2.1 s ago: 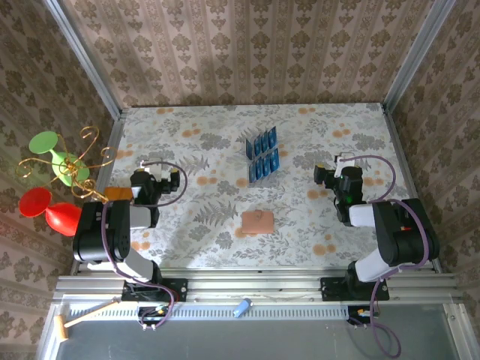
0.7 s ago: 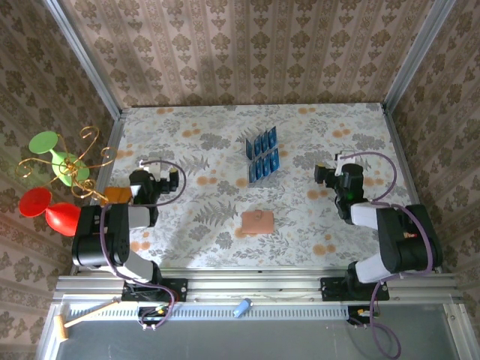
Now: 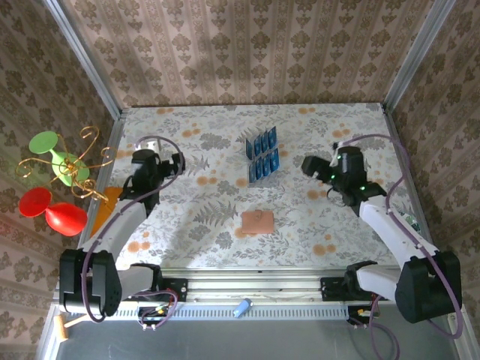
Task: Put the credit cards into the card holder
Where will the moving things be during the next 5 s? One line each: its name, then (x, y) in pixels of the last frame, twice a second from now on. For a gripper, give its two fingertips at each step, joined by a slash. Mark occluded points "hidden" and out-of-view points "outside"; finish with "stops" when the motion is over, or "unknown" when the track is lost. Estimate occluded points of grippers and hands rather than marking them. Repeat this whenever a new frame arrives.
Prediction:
pink leather card holder: (257, 222) (257, 222) (257, 222) (237, 216) (237, 217) (237, 217) (237, 217) (236, 217) (237, 213) (241, 192) (240, 179)
robot's left gripper: (150, 160)/(177, 155) (184, 183)/(209, 178) (192, 189)/(216, 185) (187, 186)/(210, 180) (192, 190)/(215, 183) (212, 206)/(233, 200) (220, 209)/(241, 203) (225, 208)/(246, 203) (221, 204)/(243, 199) (205, 179)/(223, 170) (220, 169)/(229, 160)
robot's right gripper: (307, 162)/(327, 169) (267, 221)/(287, 222) (253, 229)/(274, 228) (224, 228)/(243, 225) (249, 215)/(261, 214) (251, 220)/(261, 220) (247, 220)/(256, 221) (244, 220)/(249, 221) (245, 217)/(246, 217) (253, 194)/(254, 194) (246, 179)/(247, 180)

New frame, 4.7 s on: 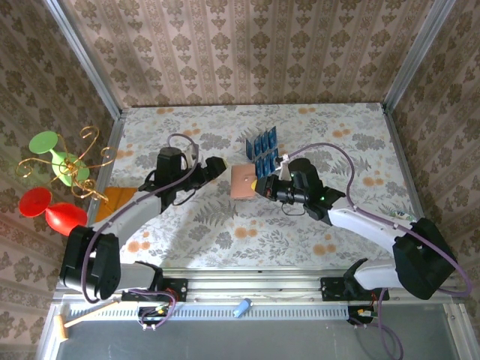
pink leather card holder: (243, 182) (238, 178) (233, 175) (233, 175) (235, 182) (237, 188) stops
robot's left gripper: (212, 175)/(226, 165) (222, 166)/(230, 158) (228, 164)/(233, 158) (230, 159)/(231, 159) (232, 167)/(233, 167) (234, 172)/(235, 171) stops
robot's right gripper: (253, 186)/(253, 186) (245, 180)/(245, 180) (243, 178)/(243, 179) (241, 179)/(244, 181) (240, 181)/(258, 185) (236, 189)/(256, 188) (247, 191)/(266, 191) (263, 192)/(283, 195) (248, 191)/(260, 193) (249, 192)/(257, 193) (252, 187)/(252, 188)

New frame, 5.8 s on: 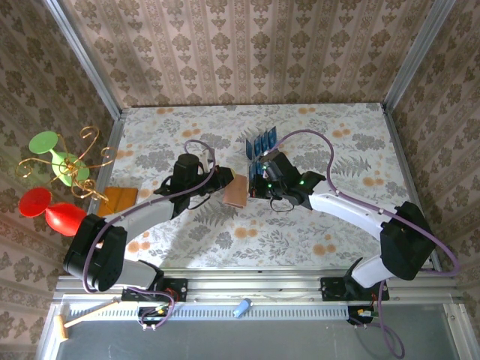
pink leather card holder: (235, 191) (236, 199) (236, 206) (236, 214) (238, 215) (240, 216) (241, 216) (242, 215) (241, 214) stops
robot's left gripper: (233, 174)/(234, 173) (222, 185)/(234, 178) (221, 191)/(233, 184) (218, 195)/(231, 189) (217, 207)/(232, 204) (219, 207)/(229, 206) (222, 205)/(229, 203) (222, 203)/(230, 202) (219, 202)/(226, 200) (221, 199)/(224, 198) (223, 197)/(224, 197)
robot's right gripper: (250, 187)/(251, 187) (243, 187)/(243, 187) (238, 193)/(239, 193) (256, 201)/(257, 201) (265, 207)/(265, 207) (273, 212)/(275, 213) (271, 203)/(280, 205) (251, 217)/(255, 217) (250, 219)/(252, 220) stops

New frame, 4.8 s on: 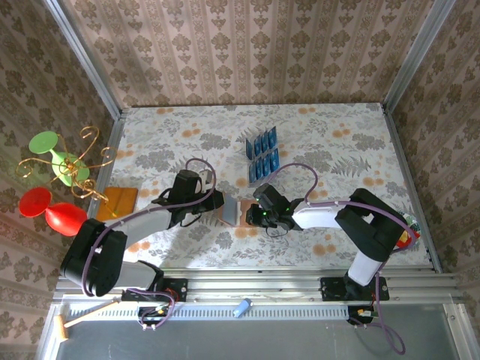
robot's left gripper: (222, 198)/(224, 198) (224, 196)/(225, 195) (225, 196)/(225, 196) (229, 195)/(229, 195) (225, 196)/(226, 196) (229, 199)/(229, 199) (214, 202)/(223, 201) (211, 205)/(221, 206) (213, 191)/(225, 192) (229, 198)/(238, 198) (227, 208)/(232, 209)
robot's right gripper: (248, 218)/(251, 218) (247, 217)/(249, 218) (247, 217)/(249, 218) (244, 215)/(246, 216) (257, 206)/(265, 208) (250, 211)/(256, 211) (250, 214)/(256, 214) (249, 213)/(256, 215) (252, 204)/(257, 205) (254, 204)/(259, 205) (254, 209)/(258, 209)

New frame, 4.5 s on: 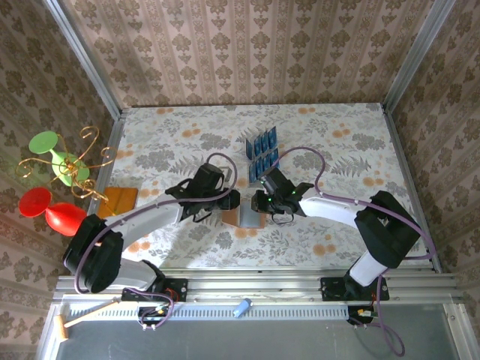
robot's left gripper: (229, 197)/(238, 198) (227, 208)/(232, 208) (225, 211)/(232, 212) (222, 209)/(233, 211) (225, 210)/(236, 212) (229, 209)/(239, 212) (231, 207)/(241, 211) (232, 206)/(242, 210) (227, 212)/(239, 217) stops

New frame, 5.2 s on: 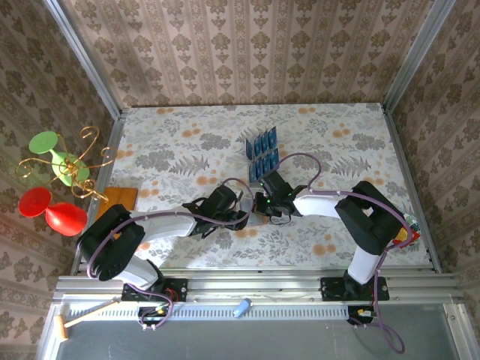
robot's right gripper: (254, 208)/(255, 208) (253, 208)/(254, 208) (253, 208)/(254, 209) (251, 206)/(257, 207) (252, 203)/(259, 205) (247, 202)/(255, 205) (246, 200)/(256, 204) (248, 198)/(258, 203) (250, 199)/(259, 203) (247, 198)/(256, 202) (245, 199)/(253, 203)

